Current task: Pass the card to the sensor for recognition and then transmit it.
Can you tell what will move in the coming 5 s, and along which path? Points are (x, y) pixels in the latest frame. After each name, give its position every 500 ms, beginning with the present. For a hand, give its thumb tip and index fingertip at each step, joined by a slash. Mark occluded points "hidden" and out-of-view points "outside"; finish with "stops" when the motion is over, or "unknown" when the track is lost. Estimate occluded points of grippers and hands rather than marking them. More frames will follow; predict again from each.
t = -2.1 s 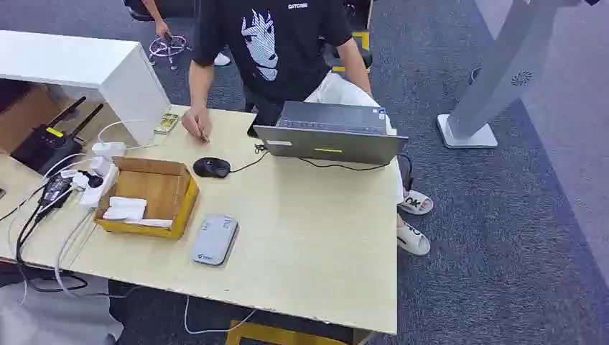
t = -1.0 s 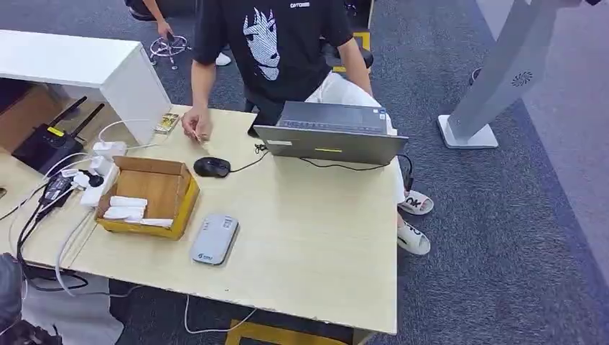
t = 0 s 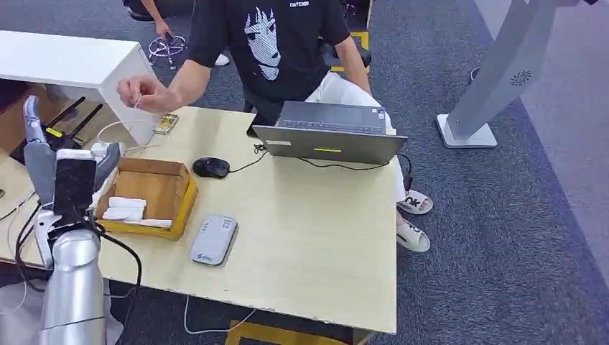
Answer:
gold printed card: (137, 103) (148, 106) (173, 101) (210, 138) (227, 173) (224, 193) (221, 207) (220, 221) (222, 234) (226, 229) (198, 103)
left robot hand: (116, 145)/(33, 98) (148, 112)/(132, 81) (166, 107)/(166, 96) (208, 143)/(210, 132) (226, 176)/(232, 165) (223, 197)/(230, 185) (219, 211)/(226, 198) (217, 223)/(225, 210) (218, 234)/(228, 221) (222, 230)/(231, 215) (196, 108)/(197, 92)
seated person's hand: (138, 103)/(131, 100) (158, 103)/(149, 101) (196, 115)/(191, 115) (223, 127)/(217, 131) (225, 127)/(219, 131) (225, 127)/(220, 131) (226, 127)/(220, 132) (226, 127)/(220, 132) (227, 128)/(222, 133) (228, 132)/(225, 137) (217, 113)/(209, 117)

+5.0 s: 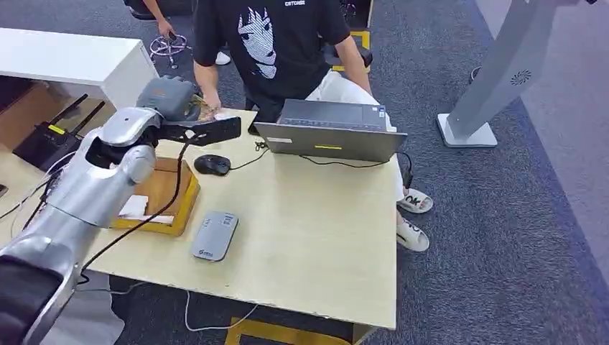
gold printed card: (198, 103) (173, 53) (173, 57) (173, 68) (191, 106) (199, 121) (205, 132) (215, 132) stops
left robot hand: (196, 108)/(197, 92) (170, 61)/(171, 41) (173, 64)/(171, 46) (168, 77)/(159, 43) (155, 112)/(135, 51) (145, 191)/(137, 126) (137, 280)/(145, 218) (129, 269)/(138, 207) (117, 254)/(128, 193) (101, 233)/(113, 175) (114, 231)/(128, 175)
seated person's hand: (217, 113)/(209, 117) (177, 72)/(170, 84) (178, 59)/(177, 74) (178, 65)/(179, 77) (194, 105)/(189, 111) (199, 118)/(194, 124) (203, 126)/(198, 132) (218, 123)/(213, 132) (210, 131)/(203, 141) (167, 155)/(152, 161) (167, 157)/(150, 163)

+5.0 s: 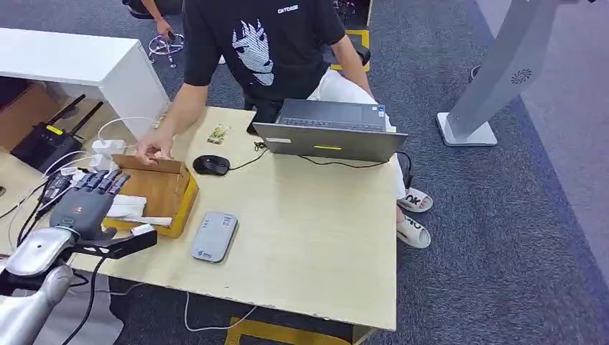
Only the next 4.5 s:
brown printed card: hidden hidden (141, 218) (140, 218) (138, 217) (138, 180) (144, 119) (172, 123) (199, 127) (222, 131)
left robot hand: (114, 231)/(128, 175) (129, 231)/(146, 178) (133, 220)/(142, 198) (132, 218)/(140, 202) (131, 217)/(138, 203) (129, 180)/(135, 163) (134, 119)/(136, 101) (142, 129)/(140, 96) (149, 139)/(144, 91) (155, 147)/(147, 88)
seated person's hand: (167, 157)/(150, 163) (156, 159)/(140, 164) (157, 159)/(141, 165) (159, 148)/(147, 156) (162, 134)/(153, 144) (157, 126)/(153, 141) (143, 102)/(149, 129) (172, 113)/(174, 133) (201, 123)/(199, 137) (225, 132)/(219, 140)
background person's hand: (172, 33)/(167, 39) (173, 33)/(167, 39) (173, 33)/(167, 39) (174, 34)/(167, 40) (174, 35)/(167, 41) (167, 31)/(159, 37) (147, 27)/(139, 30) outside outside outside

